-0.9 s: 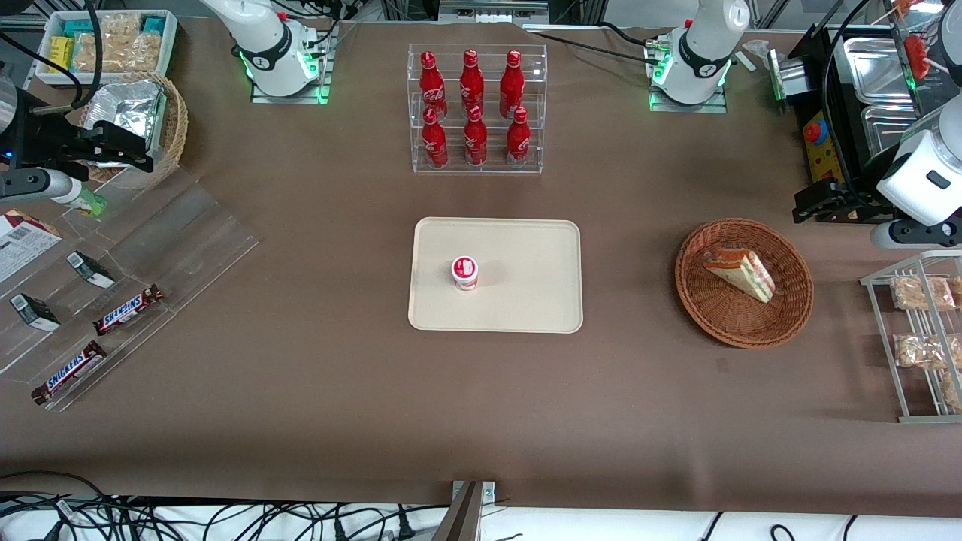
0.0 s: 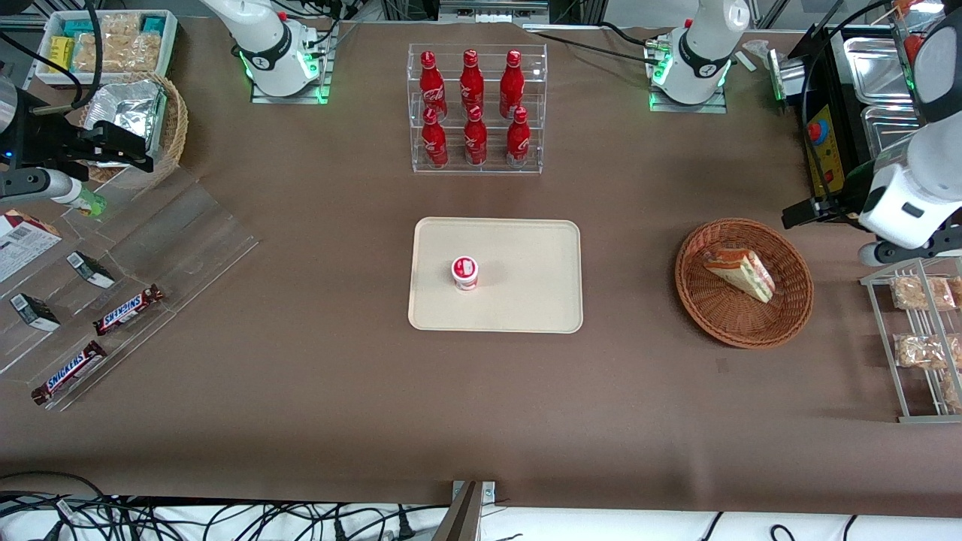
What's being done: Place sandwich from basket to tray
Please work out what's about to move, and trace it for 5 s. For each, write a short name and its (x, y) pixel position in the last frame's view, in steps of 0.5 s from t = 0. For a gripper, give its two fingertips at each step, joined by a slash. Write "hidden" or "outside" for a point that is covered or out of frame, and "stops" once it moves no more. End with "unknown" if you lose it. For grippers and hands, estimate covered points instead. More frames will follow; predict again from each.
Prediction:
wrapped triangular sandwich: (743, 274) (743, 274) (743, 274) (743, 274) (743, 274) (744, 275) (759, 278) (774, 281) (667, 270) (573, 266) (543, 272)
gripper: (787, 222)/(841, 211) (765, 257)/(804, 230) (751, 276)/(777, 244) (745, 277)/(766, 247) (730, 278)/(749, 250) (737, 276)/(744, 265) (749, 275)/(754, 268) (768, 273)/(776, 267) (662, 255)/(672, 253) (566, 242)/(576, 243) (536, 255)/(544, 256)

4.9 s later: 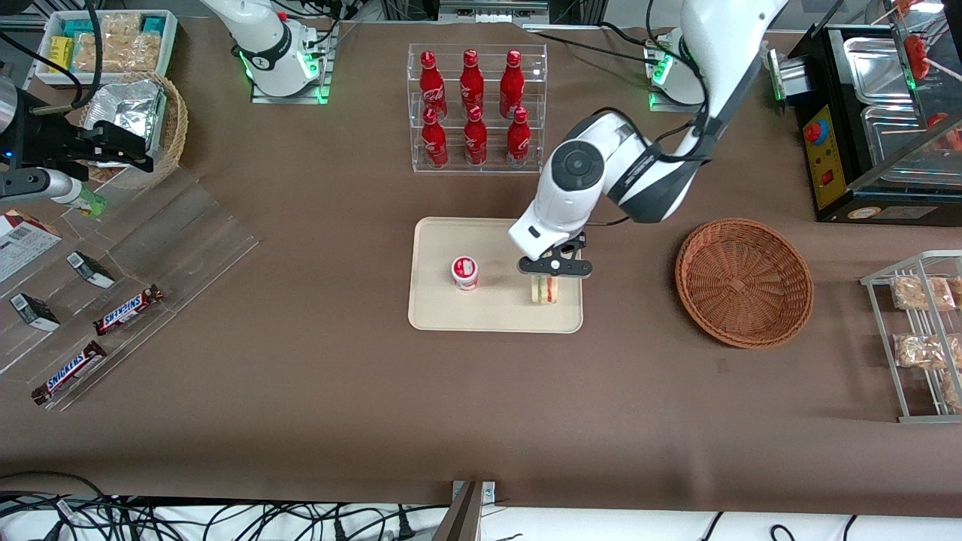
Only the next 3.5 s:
gripper: (539, 254)/(548, 255) (535, 255)/(543, 256) (531, 256)/(545, 257) (521, 272)/(563, 269) (586, 280)/(634, 264) (650, 252)/(700, 227) (716, 249)/(769, 228) (808, 229)/(868, 223)

